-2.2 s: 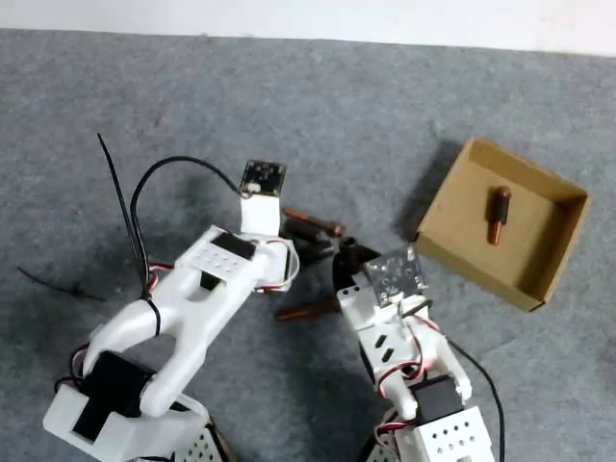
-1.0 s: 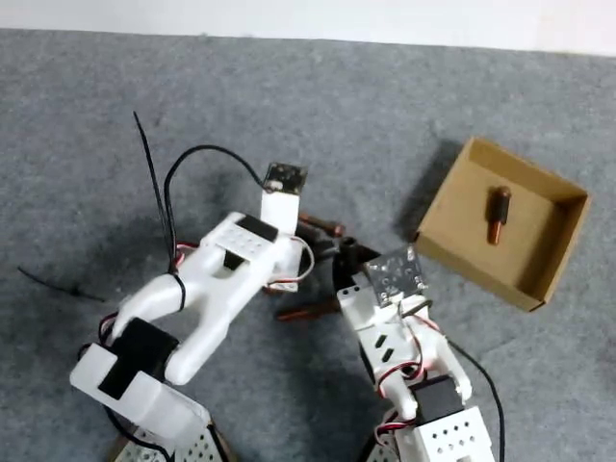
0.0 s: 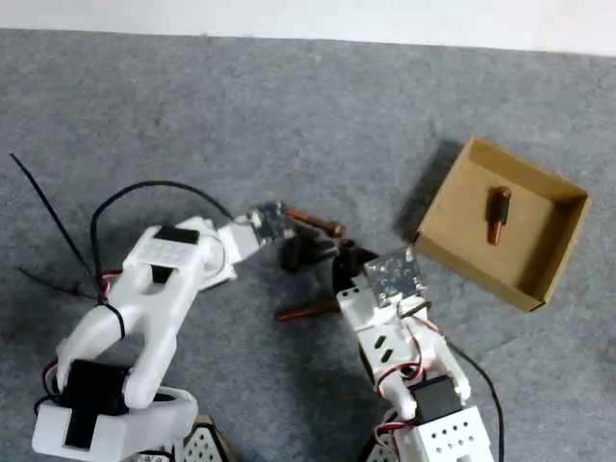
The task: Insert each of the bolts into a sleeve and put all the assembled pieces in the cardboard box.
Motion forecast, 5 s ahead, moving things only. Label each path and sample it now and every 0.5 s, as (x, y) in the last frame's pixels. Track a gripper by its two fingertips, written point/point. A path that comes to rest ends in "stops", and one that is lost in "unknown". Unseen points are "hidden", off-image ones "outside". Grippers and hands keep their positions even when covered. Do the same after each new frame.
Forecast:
left gripper: (196, 249)/(203, 262) (181, 244)/(183, 257) (171, 239)/(174, 254) (171, 237)/(176, 256) (169, 234)/(181, 254) (160, 229)/(196, 232) (162, 235)/(200, 213) (166, 252)/(200, 224) (169, 257)/(201, 226) (171, 262)/(201, 228) (173, 264)/(198, 233)

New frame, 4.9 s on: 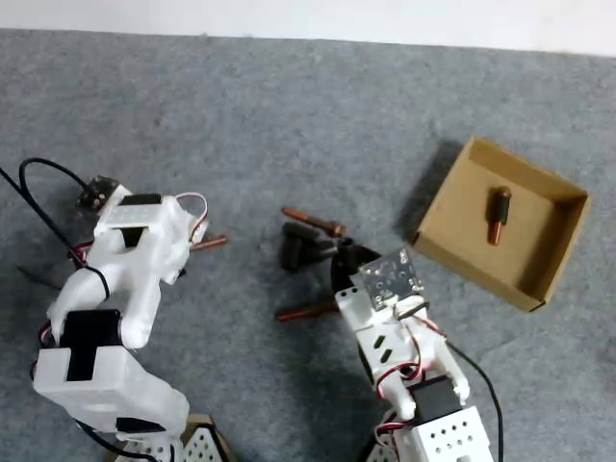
copper bolt: (195, 247) (190, 254) (181, 261) (189, 243) (218, 229) (240, 236) (254, 240) (253, 242) (263, 248) (264, 264) (278, 281)
black sleeve: (346, 251) (346, 251) (346, 251) (327, 264) (297, 283) (296, 283) (295, 283) (295, 282) (297, 280) (296, 285) (297, 288)
left gripper: (173, 266)/(201, 230) (174, 255)/(184, 243) (166, 261)/(175, 248) (173, 240)/(184, 232) (208, 223)/(219, 215) (229, 229)/(242, 219) (242, 232)/(256, 223) (241, 234)/(255, 224) (251, 240)/(265, 231) (252, 257)/(265, 247) (265, 274)/(280, 264)
right gripper: (337, 254)/(353, 245) (337, 254)/(353, 245) (337, 254)/(353, 245) (316, 267)/(332, 254) (287, 284)/(302, 270) (286, 285)/(302, 270) (286, 285)/(301, 270) (285, 283)/(301, 268) (286, 280)/(301, 266) (284, 283)/(299, 269) (285, 287)/(300, 272)

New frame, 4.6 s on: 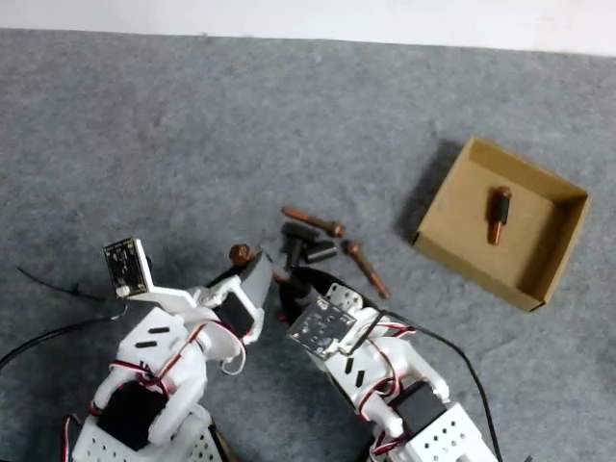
copper bolt: (264, 268) (282, 284) (302, 281) (354, 262) (442, 226) (476, 218) (466, 220) (456, 221) (465, 224) (474, 227) (474, 227)
black sleeve: (295, 286) (297, 288) (305, 282) (352, 258) (442, 222) (477, 215) (467, 217) (456, 219) (465, 223) (474, 226) (474, 226)
left gripper: (252, 261)/(265, 250) (268, 277)/(284, 268) (234, 262)/(283, 243) (188, 242)/(252, 208) stops
right gripper: (283, 284)/(298, 269) (285, 287)/(301, 273) (294, 282)/(312, 267) (338, 255)/(360, 245) (426, 215)/(452, 212) (449, 217)/(475, 212) (408, 232)/(437, 226) (367, 247)/(398, 241) (345, 258)/(376, 245) (322, 269)/(353, 249) (326, 280)/(360, 259)

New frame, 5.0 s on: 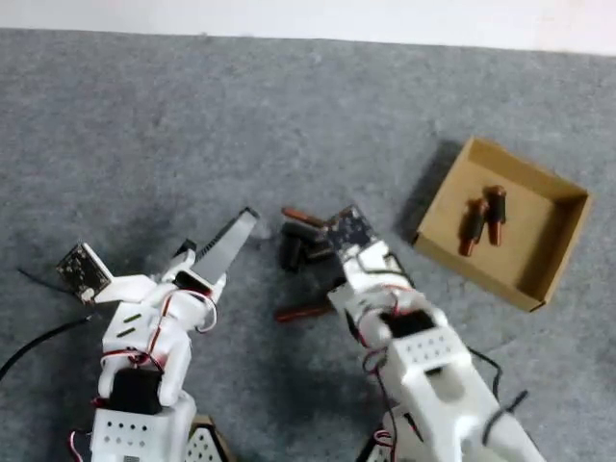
copper bolt: (314, 221) (314, 221) (314, 221) (314, 221) hidden hidden (329, 222) (329, 222) (329, 222) hidden hidden
black sleeve: (320, 251) (320, 251) (320, 251) (320, 251) hidden hidden hidden (306, 258) (306, 258) hidden hidden
right gripper: (326, 280)/(360, 259) (325, 276)/(357, 256) (322, 270)/(353, 252) (315, 260)/(345, 240) (304, 250)/(332, 228) (300, 248)/(329, 226) (300, 251)/(327, 230) (304, 255)/(331, 236) (311, 253)/(338, 234) (299, 246)/(327, 227) (284, 238)/(311, 218)

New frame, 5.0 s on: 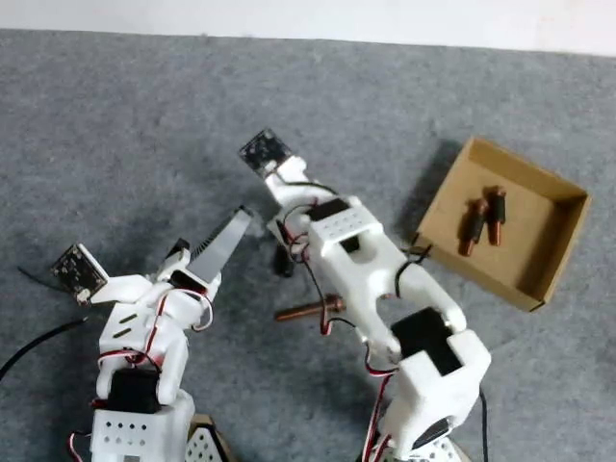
black sleeve: hidden hidden hidden hidden hidden (322, 248) (365, 241) (401, 243) (411, 241) stops
black sleeve: (286, 260) hidden hidden (286, 274) (290, 277) (290, 277) (290, 277) (290, 277) hidden hidden hidden
left gripper: (184, 242)/(247, 209) (184, 242)/(247, 209) (184, 242)/(247, 209) (184, 242)/(247, 209) (187, 244)/(252, 214) (211, 259)/(286, 251) (239, 280)/(308, 292) (276, 278)/(334, 305) (296, 283)/(329, 327) (298, 291)/(320, 338) (299, 293)/(320, 338)
right gripper: (284, 238)/(311, 218) (276, 254)/(300, 231) (277, 255)/(294, 239) (280, 252)/(295, 238) (290, 247)/(306, 235) (310, 252)/(326, 240) (355, 245)/(374, 238) (390, 244)/(410, 240) (400, 242)/(421, 239) stops

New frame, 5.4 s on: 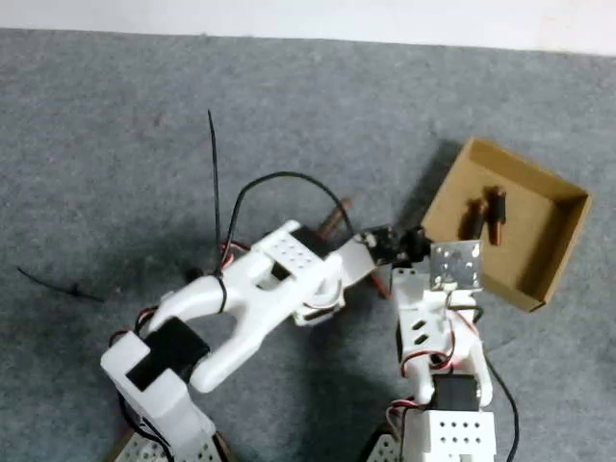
copper bolt: hidden hidden (292, 265) (246, 218) (243, 196) (267, 216) (280, 231) (283, 236) (290, 250) (305, 256) (323, 259)
black sleeve: (415, 240) (413, 240) (409, 241) (336, 247) (301, 260) (302, 265) (306, 266) (308, 268) (309, 269) (315, 265) (322, 259)
left gripper: (306, 300)/(314, 319) (306, 299)/(312, 314) (287, 259)/(297, 269) (242, 217)/(257, 218) (237, 198)/(254, 193) (261, 216)/(277, 212) (273, 229)/(289, 226) (276, 233)/(291, 230) (282, 248)/(298, 244) (259, 243)/(288, 233) (228, 233)/(273, 214)
right gripper: (403, 241)/(424, 238) (401, 241)/(423, 238) (398, 242)/(419, 238) (324, 251)/(344, 238) (290, 265)/(311, 249) (289, 269)/(309, 252) (294, 272)/(316, 255) (296, 273)/(318, 256) (297, 273)/(319, 257) (302, 268)/(323, 252) (308, 262)/(328, 246)

